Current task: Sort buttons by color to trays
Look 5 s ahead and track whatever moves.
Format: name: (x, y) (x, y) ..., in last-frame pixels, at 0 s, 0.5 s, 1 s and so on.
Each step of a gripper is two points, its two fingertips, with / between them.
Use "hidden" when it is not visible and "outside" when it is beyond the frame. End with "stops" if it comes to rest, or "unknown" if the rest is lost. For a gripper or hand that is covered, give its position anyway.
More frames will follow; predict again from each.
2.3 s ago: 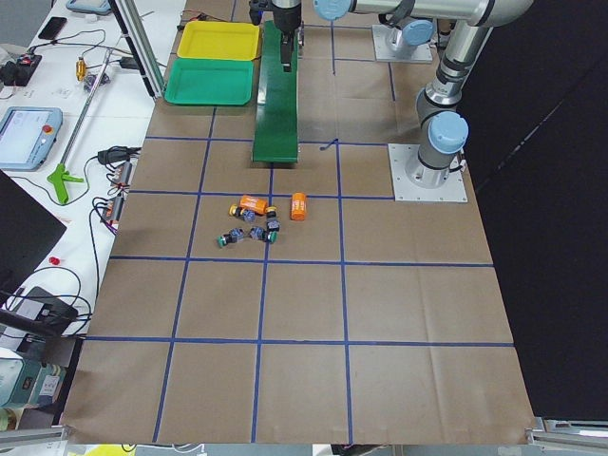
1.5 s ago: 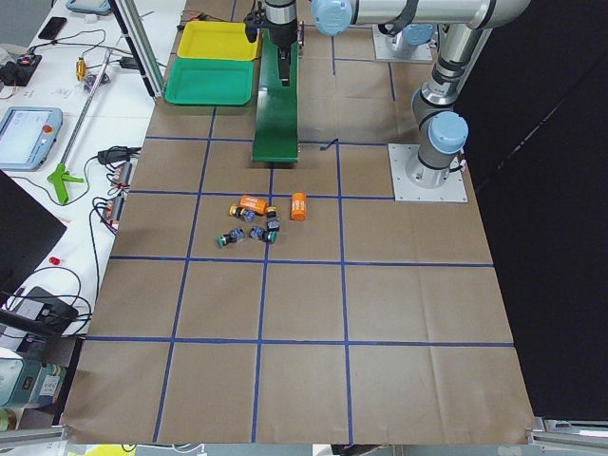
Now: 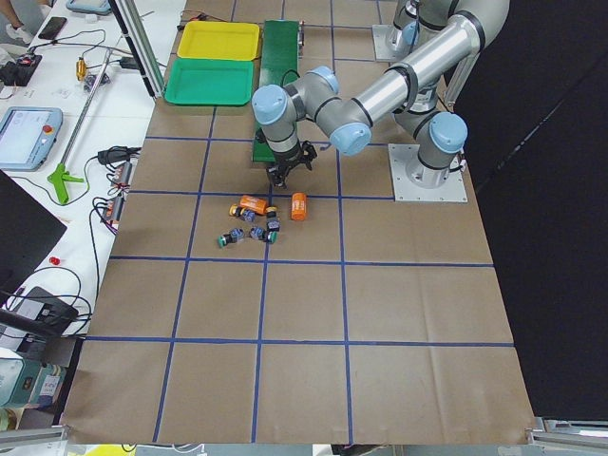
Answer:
orange cylinder: (298, 206) (298, 206) (298, 206) (297, 207) (295, 208) (281, 176) (280, 160) (280, 145) (280, 134) hidden hidden
robot's left gripper: (286, 185)/(309, 168) (280, 197)/(306, 189) (280, 203)/(305, 199) (287, 207)/(311, 204) (291, 207)/(304, 205) (277, 180)/(291, 179) (272, 143)/(285, 142) (274, 135)/(287, 134) (268, 137)/(290, 135) (262, 157)/(286, 148) (251, 184)/(271, 168)
robot's right gripper: outside outside outside outside outside outside outside outside outside outside (312, 5)/(288, 8)

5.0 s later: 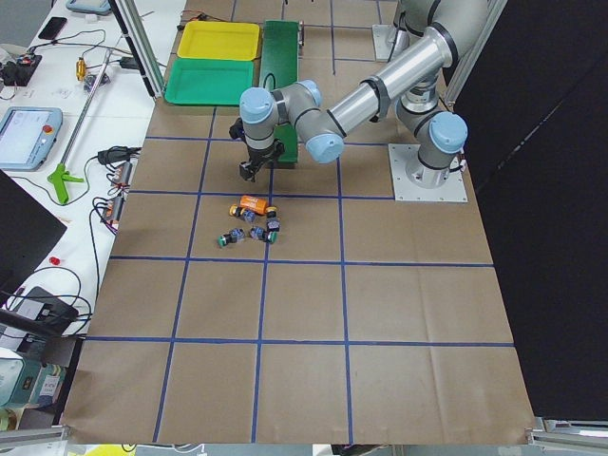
orange cylinder: hidden (278, 101) (279, 94) (279, 83) (279, 76) (279, 67) (279, 57) hidden hidden (280, 36) (280, 30)
orange cylinder: (253, 204) (253, 204) (254, 203) (256, 202) (259, 199) (259, 179) (259, 151) (271, 135) (280, 121) (282, 111) (282, 102)
robot's left gripper: (250, 185)/(270, 169) (245, 207)/(262, 190) (250, 208)/(265, 189) (254, 207)/(266, 187) (258, 206)/(266, 192) (254, 199)/(262, 190) (254, 157)/(266, 152) (267, 131)/(280, 130) (273, 128)/(290, 126) (263, 140)/(287, 135) (257, 179)/(282, 170)
robot's right gripper: (312, 6)/(288, 8) (303, 16)/(280, 16) (304, 18)/(281, 18) (306, 17)/(283, 16) (307, 17)/(283, 16) (310, 19)/(287, 18) stops

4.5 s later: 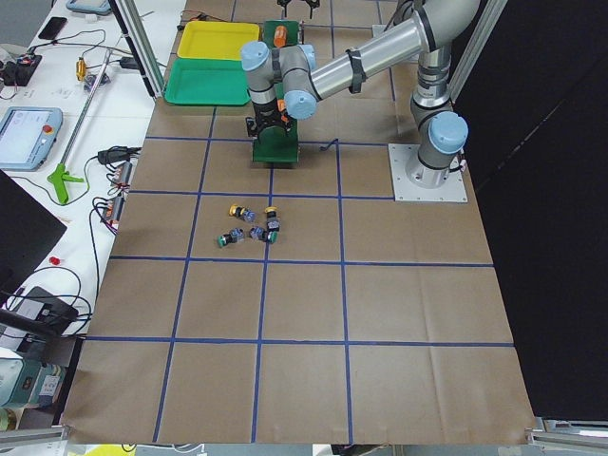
orange cylinder: (280, 36) (280, 30) (280, 24) (281, 19) (282, 16) (282, 13) (282, 13) (282, 13) (282, 13) (282, 13) hidden
orange cylinder: (282, 110) (282, 102) (281, 94) (281, 86) (282, 78) (282, 73) hidden (283, 48) (283, 44) (284, 37) hidden
yellow push button: (272, 219) (272, 219) (272, 219) (270, 216) (268, 212) (266, 193) (268, 140) (275, 128) hidden hidden hidden
robot's left gripper: (262, 141)/(287, 136) (257, 180)/(282, 172) (255, 208)/(281, 202) (259, 224)/(283, 218) (263, 221)/(275, 218) (260, 188)/(272, 186) (265, 146)/(276, 145) (275, 130)/(286, 129) (267, 135)/(285, 133) (246, 164)/(267, 155) (232, 202)/(249, 187)
robot's right gripper: (311, 21)/(288, 19) (312, 22)/(289, 20) (310, 25)/(287, 22) (305, 28)/(282, 24) (304, 17)/(281, 15) (304, 7)/(281, 6) (305, 5)/(281, 5) (305, 5)/(282, 5) (306, 6)/(283, 6) (306, 8)/(283, 7) (301, 22)/(278, 21)

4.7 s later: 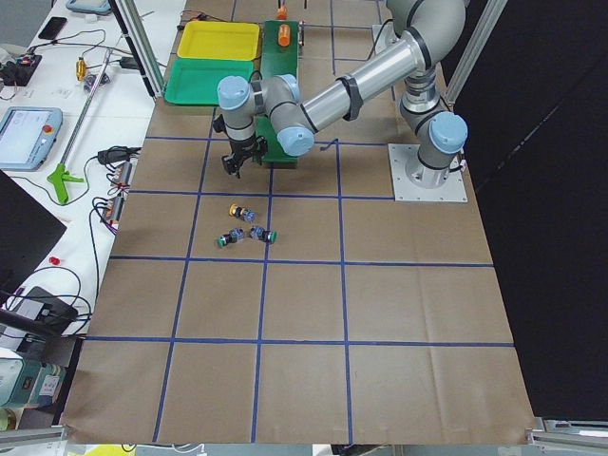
orange cylinder: (284, 35) hidden hidden hidden hidden (315, 24) (319, 25) (323, 25) stops
yellow push button: hidden hidden hidden (280, 84) hidden hidden hidden (245, 28) (243, 31) (240, 36) (238, 42)
yellow push button: (242, 213) (242, 213) (242, 213) (247, 200) (264, 161) (275, 132) (277, 126) (279, 119) (280, 110) (280, 100) (280, 90)
robot's left gripper: (239, 177)/(259, 165) (232, 213)/(248, 197) (240, 220)/(251, 206) (245, 201)/(251, 194) (259, 152)/(268, 149) (273, 138)/(282, 136) (269, 136)/(288, 133) (257, 165)/(281, 156) (251, 206)/(272, 190) (253, 228)/(269, 209) (253, 242)/(267, 224)
robot's right gripper: (305, 11)/(282, 10) (297, 33)/(274, 31) (292, 59)/(270, 57) (292, 70)/(270, 71) (294, 72)/(274, 72) (285, 66)/(277, 66) (277, 47)/(270, 47) (259, 32)/(251, 31) (244, 39)/(237, 38) (253, 28)/(235, 27) (268, 27)/(247, 26)

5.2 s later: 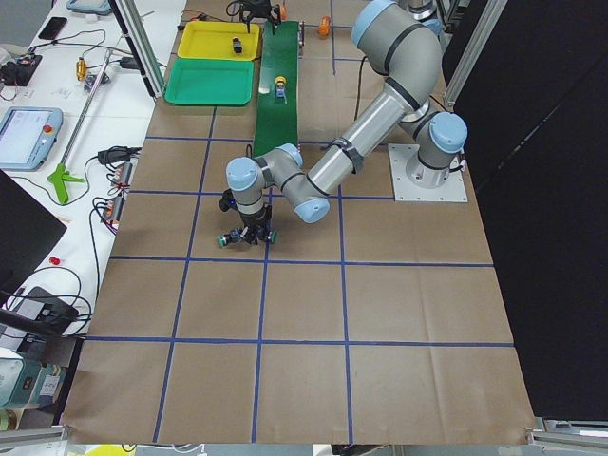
yellow push button: (280, 86) (280, 78) hidden hidden hidden hidden (248, 10) (217, 28) (214, 41) stops
green push button: (263, 235) (262, 207) (267, 178) (274, 148) (278, 125) (278, 115) (278, 106) (279, 95) (280, 86) (280, 81) hidden
green push button: (230, 237) (230, 237) (230, 237) (230, 237) (230, 237) (230, 237) (230, 237) (230, 237) (232, 242) (238, 236) (250, 200)
robot's left gripper: (254, 243)/(265, 229) (258, 223)/(264, 216) (258, 162)/(267, 158) (269, 133)/(278, 131) (269, 137)/(286, 134) (245, 164)/(270, 160) (227, 196)/(251, 200) (225, 219)/(247, 229) (234, 235)/(253, 244) (239, 239)/(247, 242) (244, 216)/(254, 218)
robot's right gripper: (273, 34)/(251, 33) (286, 54)/(263, 53) (292, 67)/(270, 66) (292, 67)/(272, 65) (281, 57)/(273, 57) (275, 33)/(267, 32) (248, 18)/(240, 17) (222, 34)/(214, 33) (226, 37)/(211, 35) (255, 16)/(233, 16) (286, 17)/(265, 17)

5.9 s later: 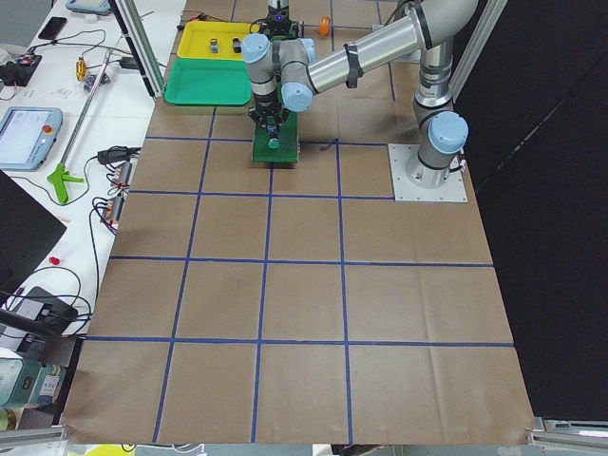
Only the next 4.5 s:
green push button: hidden hidden hidden hidden hidden (234, 61) (230, 70) (223, 84) stops
green push button: (273, 137) (275, 128) (278, 119) (280, 109) (281, 100) (282, 92) (283, 82) (283, 72) hidden hidden
robot's left gripper: (269, 135)/(277, 134) (277, 124)/(286, 124) (272, 117)/(294, 110) (285, 91)/(302, 76) (289, 75)/(296, 57) (287, 73)/(289, 55) stops
robot's right gripper: (292, 51)/(271, 51) (291, 52)/(272, 52) (288, 47)/(276, 48) (277, 32)/(270, 32) (254, 38)/(246, 37) (240, 68)/(232, 67) (250, 55)/(229, 53) (274, 34)/(252, 35) (290, 47)/(269, 49) (295, 55)/(274, 56)

